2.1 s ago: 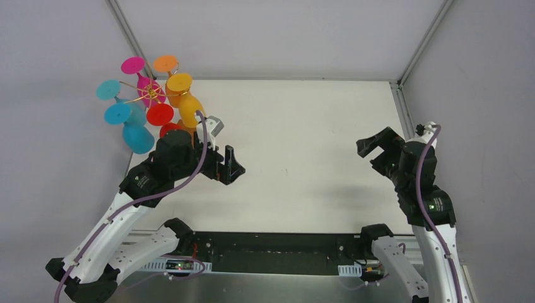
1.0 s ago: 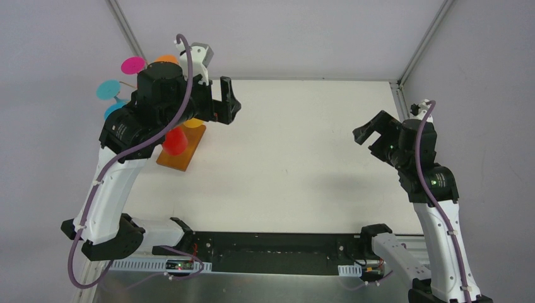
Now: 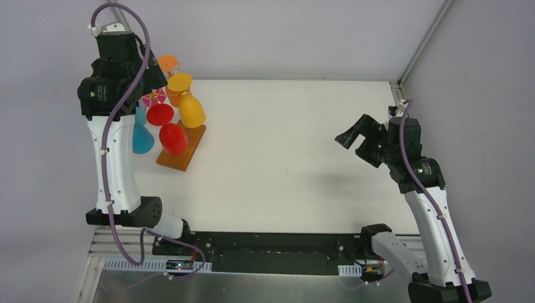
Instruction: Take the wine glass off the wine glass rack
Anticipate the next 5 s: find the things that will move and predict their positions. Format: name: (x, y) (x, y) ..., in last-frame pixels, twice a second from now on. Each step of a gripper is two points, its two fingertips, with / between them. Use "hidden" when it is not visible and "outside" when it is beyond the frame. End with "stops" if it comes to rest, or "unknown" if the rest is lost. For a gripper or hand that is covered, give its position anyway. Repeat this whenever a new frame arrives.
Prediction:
robot's left gripper: (128, 89)/(156, 79) (138, 91)/(155, 82) (147, 85)/(157, 79) (141, 87)/(150, 81) (143, 87)/(149, 83) (143, 86)/(147, 83) (146, 86)/(148, 85) (144, 87)/(149, 84) (144, 86)/(148, 84) stops
robot's right gripper: (337, 138)/(357, 150) (328, 145)/(346, 156) (324, 149)/(341, 159) (321, 151)/(339, 160) stops

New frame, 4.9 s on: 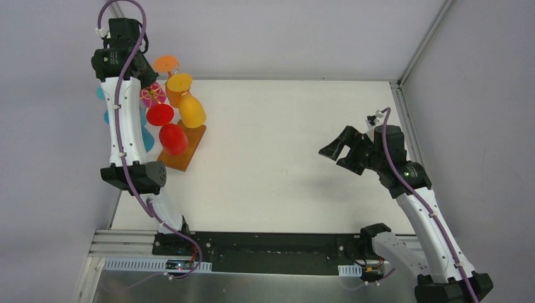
gold wire glass rack with wooden base: (166, 123) (172, 122) (177, 115) (181, 110) stops
orange wine glass: (171, 81) (186, 86) (198, 94) (205, 98) (202, 91) (200, 87) (199, 84) stops
robot's left gripper: (147, 84)/(148, 84) (157, 84)/(159, 83) (169, 80)/(170, 80) (168, 79)/(169, 79) (166, 74)/(166, 73) (163, 72)/(165, 71) (161, 78)/(168, 75) (158, 78)/(165, 76) (159, 75)/(164, 73) (153, 73)/(167, 69) (149, 69)/(170, 66)

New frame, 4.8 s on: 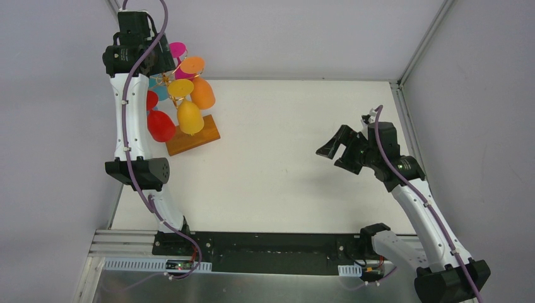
gold wire glass rack with wooden base: (180, 109) (180, 109) (180, 109) (180, 109) (180, 109) (180, 109) (180, 110) (180, 112) (179, 112) (183, 111) (197, 111)
orange wine glass: (198, 83) (198, 83) (198, 83) (198, 83) (198, 83) (198, 83) (199, 85) (198, 87) (198, 86) (203, 85) (218, 86)
robot's left gripper: (149, 70)/(169, 66) (155, 67)/(167, 66) (157, 69)/(167, 67) (159, 71)/(165, 70) (161, 71)/(163, 70) (162, 71)/(163, 71) (163, 73)/(164, 73) (162, 76)/(162, 75) (161, 73)/(161, 73) (164, 72)/(165, 72) (185, 72)/(185, 72)

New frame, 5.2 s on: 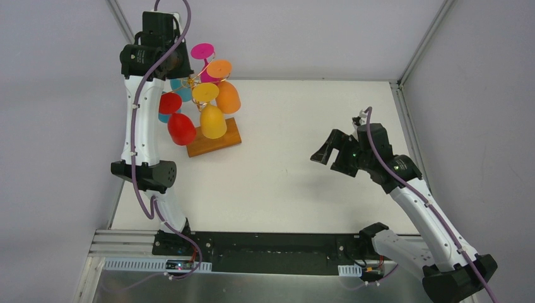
gold wire glass rack with wooden base: (202, 111) (214, 112) (229, 115) (242, 118) (250, 124) stops
orange wine glass: (224, 87) (240, 91) (256, 98) (272, 105) (282, 109) (278, 112) (282, 110) stops
robot's left gripper: (188, 72)/(189, 72) (204, 73)/(205, 73) (222, 76)/(223, 76) (240, 80)/(240, 80) (254, 76)/(255, 76) (262, 61)/(262, 61) (256, 65)/(257, 65) (239, 71)/(253, 73) (210, 92)/(237, 98) (190, 128)/(220, 135) (184, 153)/(212, 158)
robot's right gripper: (312, 158)/(331, 166) (316, 160)/(335, 168) (320, 163)/(338, 170) (324, 166)/(342, 174) (328, 170)/(347, 178) (330, 173)/(350, 181) (330, 173)/(349, 181) (328, 172)/(348, 180) (323, 154)/(344, 163) (315, 129)/(335, 138) (298, 91)/(316, 100)

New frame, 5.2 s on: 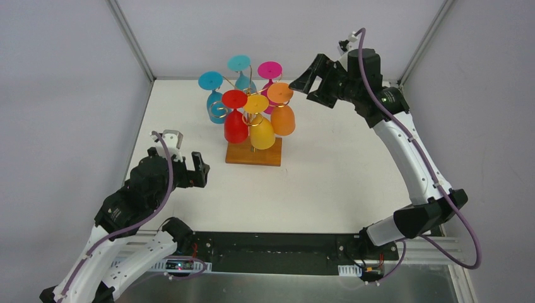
orange wine glass: (282, 110) (282, 110) (283, 108) (288, 105) (291, 107) (287, 107) (283, 106) (278, 105) (289, 107) (301, 109) (313, 113)
robot's left gripper: (180, 161)/(208, 165) (180, 164)/(207, 168) (180, 163)/(207, 168) (180, 163)/(208, 168) (180, 163)/(208, 168) (180, 163)/(208, 168) (180, 164)/(208, 168) (181, 164)/(208, 168) (181, 164)/(208, 169) (184, 164)/(210, 170) (194, 165)/(219, 171)
robot's right gripper: (291, 86)/(308, 95) (287, 86)/(295, 91) (287, 86)/(290, 89) (289, 87)/(289, 87) (292, 89)/(292, 89) (288, 91)/(288, 91) (281, 94)/(281, 94) (279, 86)/(279, 86) (280, 81)/(280, 81) (295, 80)/(295, 80) (314, 96)/(314, 96)

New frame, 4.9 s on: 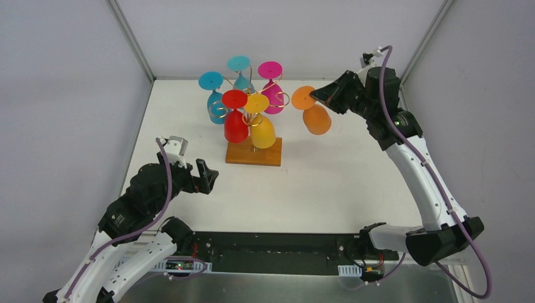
orange wine glass: (311, 110) (320, 135) (304, 166) (291, 180) (275, 173) (260, 174) (253, 171) (252, 169) (253, 175) (254, 194) (252, 204)
robot's left gripper: (192, 165)/(217, 171) (219, 175)/(239, 180) (233, 182)/(249, 182) (243, 186)/(256, 183) (248, 192)/(259, 187) (251, 194)/(260, 188) (254, 194)/(258, 192) (257, 192)/(257, 192) (256, 199)/(256, 198) (249, 219)/(249, 219) (244, 228)/(244, 228)
robot's right gripper: (313, 93)/(313, 93) (321, 120)/(321, 120) (304, 160)/(304, 160) (287, 191)/(287, 191) (271, 193)/(271, 193) (257, 199)/(257, 199) (250, 198)/(250, 198) (248, 199)/(248, 199) (256, 202)/(257, 191) (265, 188)/(271, 174) (270, 169)/(277, 162)

